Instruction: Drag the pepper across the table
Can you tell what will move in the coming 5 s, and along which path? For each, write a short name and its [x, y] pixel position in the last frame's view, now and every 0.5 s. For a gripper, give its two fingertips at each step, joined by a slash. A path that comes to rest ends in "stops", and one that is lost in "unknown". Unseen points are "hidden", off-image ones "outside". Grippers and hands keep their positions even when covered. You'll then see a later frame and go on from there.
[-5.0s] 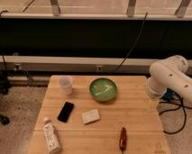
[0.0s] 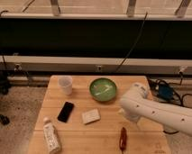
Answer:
robot's right gripper: [139, 130]/[119, 116] [138, 132]/[118, 119] [138, 134]/[118, 120] [137, 135]/[117, 122] [136, 136]/[117, 123] [136, 137]/[117, 123] stops

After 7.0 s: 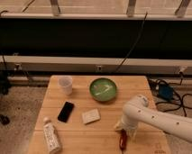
red pepper: [123, 140] [121, 140] [124, 138] [126, 137] [131, 135] [133, 133] [135, 132] [136, 131] [138, 130] [138, 129] [139, 129]
robot's right gripper: [127, 138]/[119, 133] [123, 135]/[122, 134] [127, 133]/[126, 133] [130, 132]/[128, 131] [133, 130]/[131, 129] [136, 129]/[134, 128] [137, 128]/[136, 127] [138, 126]/[137, 126] [140, 126]/[139, 125] [141, 125]/[140, 124] [142, 124]/[141, 124]

